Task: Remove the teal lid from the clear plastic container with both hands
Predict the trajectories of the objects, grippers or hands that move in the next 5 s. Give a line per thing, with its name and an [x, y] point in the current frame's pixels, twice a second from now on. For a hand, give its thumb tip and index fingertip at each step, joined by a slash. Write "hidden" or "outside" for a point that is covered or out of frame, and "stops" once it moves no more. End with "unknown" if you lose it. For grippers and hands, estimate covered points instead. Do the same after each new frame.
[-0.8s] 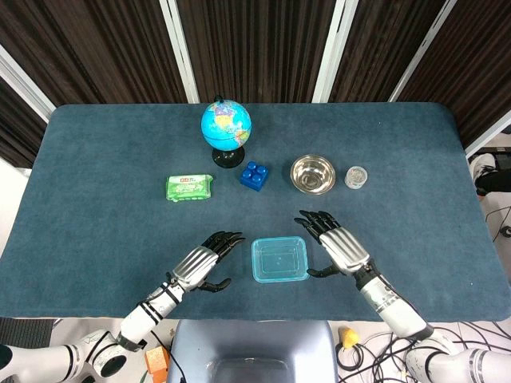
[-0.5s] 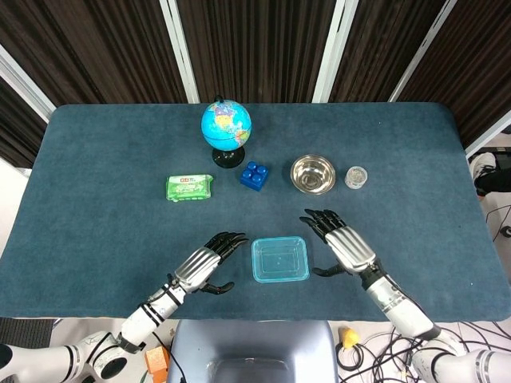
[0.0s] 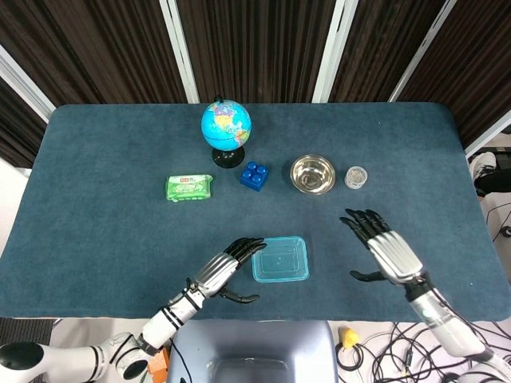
teal lid: [280, 259] [283, 260] [283, 260] [283, 261] [283, 262] [283, 262] [282, 265] [281, 269] stops
clear plastic container: [280, 260] [283, 261] [283, 261] [283, 261] [283, 263] [283, 263] [282, 266] [281, 270] stops
left robot hand: [259, 297]/[267, 244] [270, 298]/[278, 248] [272, 292]/[280, 243] [273, 286]/[282, 241] [272, 286]/[283, 248] [272, 287]/[283, 249] [273, 289]/[283, 252] [271, 293]/[282, 256] stops

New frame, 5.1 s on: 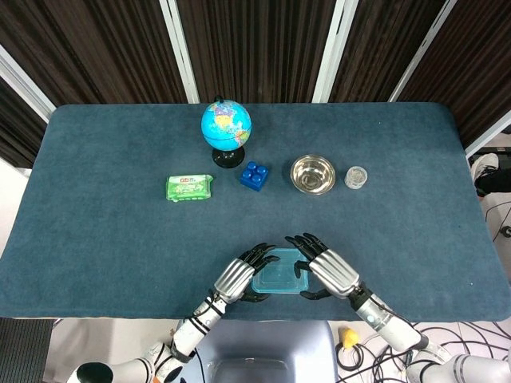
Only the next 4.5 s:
teal lid: [280, 271] [277, 270] [275, 269] [275, 270] [274, 270] [279, 267] [291, 251] [321, 244] [330, 247] [330, 247]
left robot hand: [269, 295]/[279, 259] [267, 295]/[277, 259] [265, 295]/[275, 259] [263, 296]/[275, 261] [263, 296]/[274, 262] [262, 291]/[267, 243] [244, 276]/[245, 229] [226, 269]/[226, 223] [216, 265]/[216, 220] [147, 283]/[149, 238]

